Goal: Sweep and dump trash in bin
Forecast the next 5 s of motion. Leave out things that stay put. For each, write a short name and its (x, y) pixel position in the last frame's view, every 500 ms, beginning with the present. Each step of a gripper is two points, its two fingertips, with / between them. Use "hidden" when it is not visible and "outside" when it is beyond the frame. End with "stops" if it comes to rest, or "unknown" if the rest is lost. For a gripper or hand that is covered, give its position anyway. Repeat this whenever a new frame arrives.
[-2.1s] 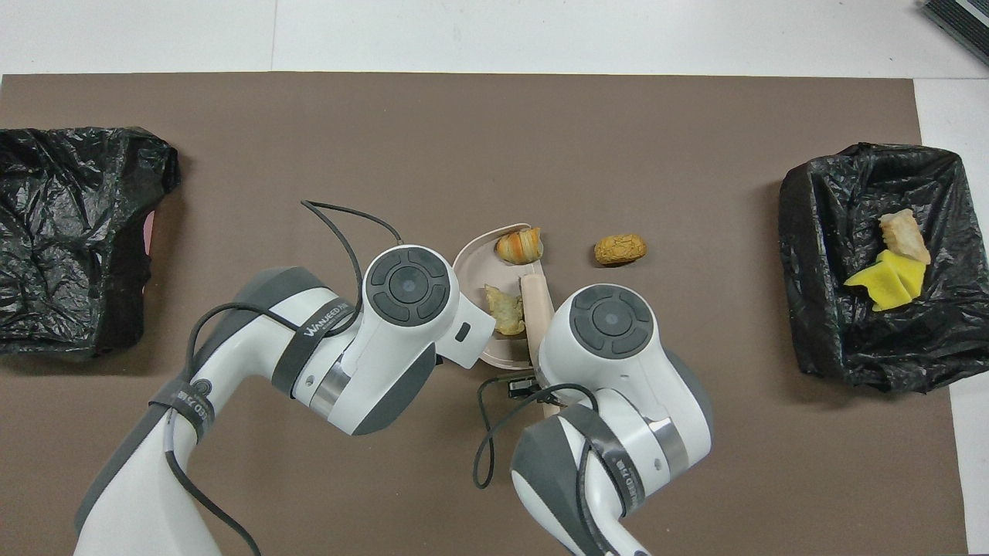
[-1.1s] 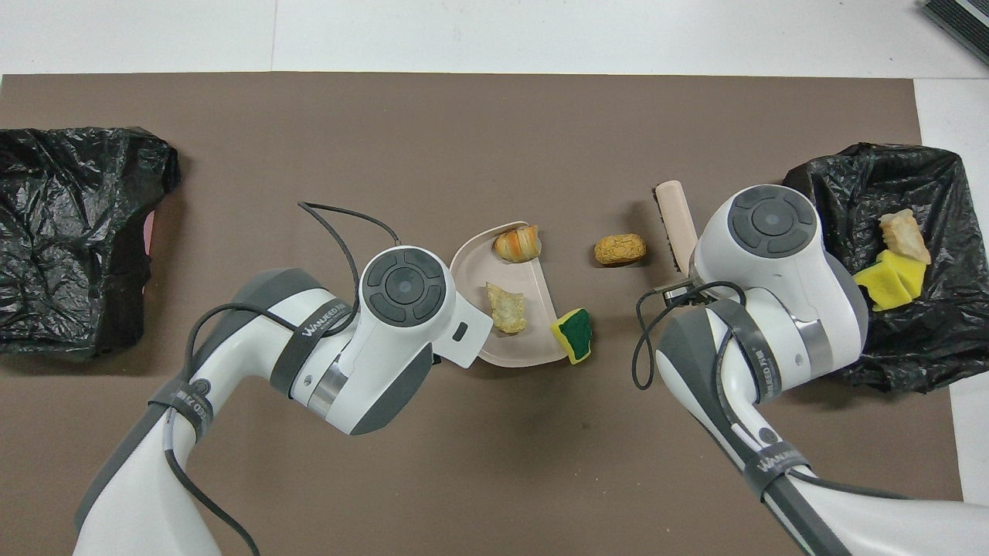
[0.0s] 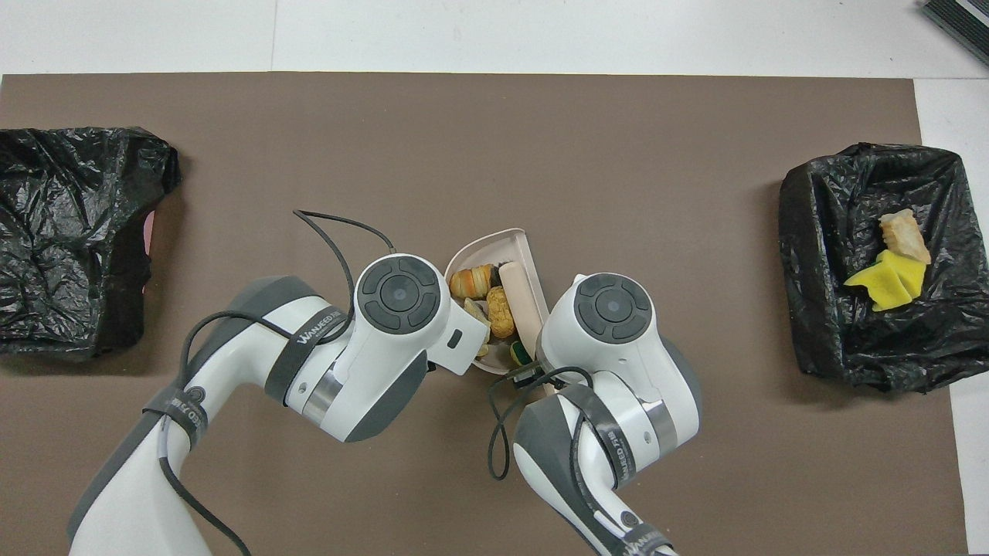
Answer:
beige dustpan: (473, 301) (473, 301) (456, 297) (416, 274) (303, 256) (153, 243) (63, 229) (23, 234) (15, 232) (14, 226) hidden
beige hand brush: (539, 355) (553, 346) (585, 322) (606, 357) (545, 407) (498, 439) (478, 444) stops
orange-striped bread roll: (473, 281) (473, 281) (462, 277) (422, 250) (321, 227) (178, 216) (49, 202) hidden (14, 209) (28, 213) (45, 213)
golden brown nugget: (499, 312) (510, 310) (501, 304) (458, 282) (353, 263) (211, 252) (79, 238) (13, 237) (61, 253) (73, 249) (93, 250)
pale yellow food scrap: (476, 324) (482, 327) (472, 323) (424, 299) (312, 280) (168, 272) (36, 258) hidden (2, 269) (10, 264) (34, 255)
green and yellow sponge: (522, 352) (536, 349) (530, 346) (487, 325) (382, 313) (245, 303) (116, 290) (32, 299) (22, 306) (25, 307) (40, 312)
robot's left gripper: (419, 336)/(413, 317) (418, 335)/(413, 316) (404, 326)/(400, 307) (348, 295)/(345, 275) (221, 271)/(219, 248) (68, 273)/(65, 250) outside outside outside outside outside
robot's right gripper: (554, 371)/(539, 377) (583, 348)/(567, 352) (605, 344)/(590, 348) (620, 378)/(604, 380) (548, 435)/(532, 436) (506, 460)/(490, 462) (498, 461)/(460, 465) (572, 426)/(503, 434) (700, 346)/(624, 362) (830, 293)/(754, 313) (948, 266)/(863, 281)

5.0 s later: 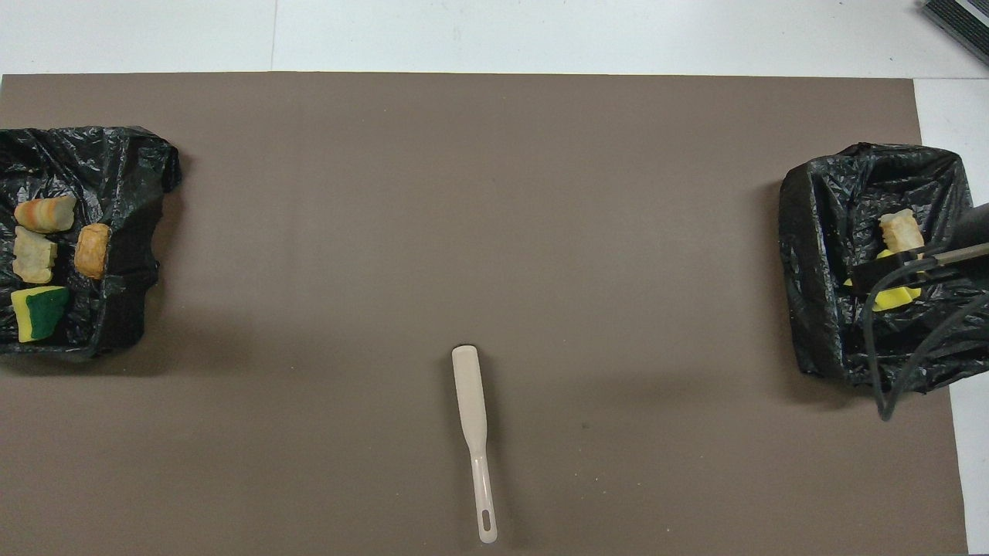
beige dustpan: hidden (32, 219) (82, 208) (237, 196) (390, 215) (435, 237) (451, 244) (461, 240) stops
robot's left gripper: outside outside (50, 232)/(42, 210) (221, 253)/(205, 239) (374, 269)/(354, 262) (447, 277)/(426, 277) (470, 272)/(450, 272) (477, 274)/(449, 275) (458, 266)/(401, 268) (317, 267)/(246, 260) (176, 296)/(91, 281)

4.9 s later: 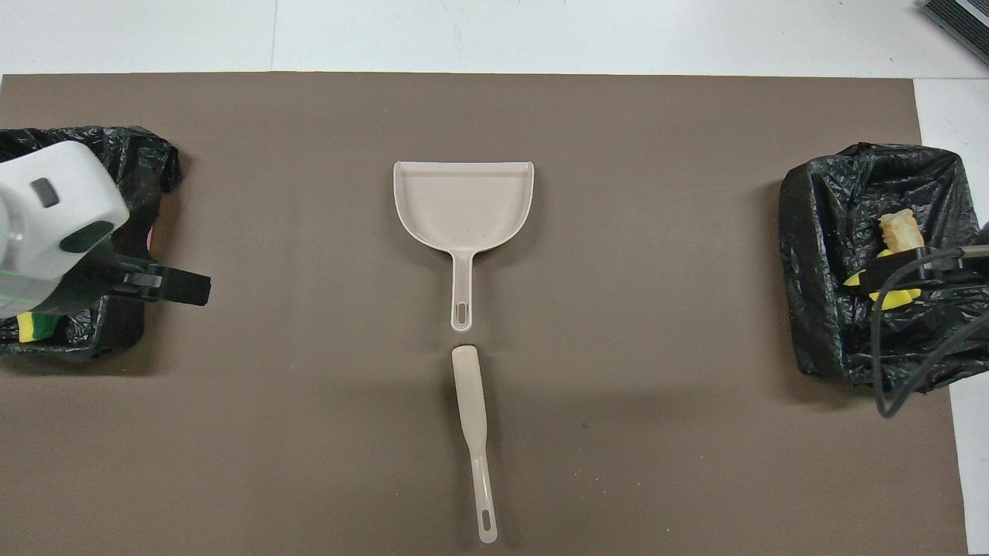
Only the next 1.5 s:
robot's left gripper: (196, 291)/(113, 279) (85, 294)/outside (78, 277)/outside (71, 279)/outside

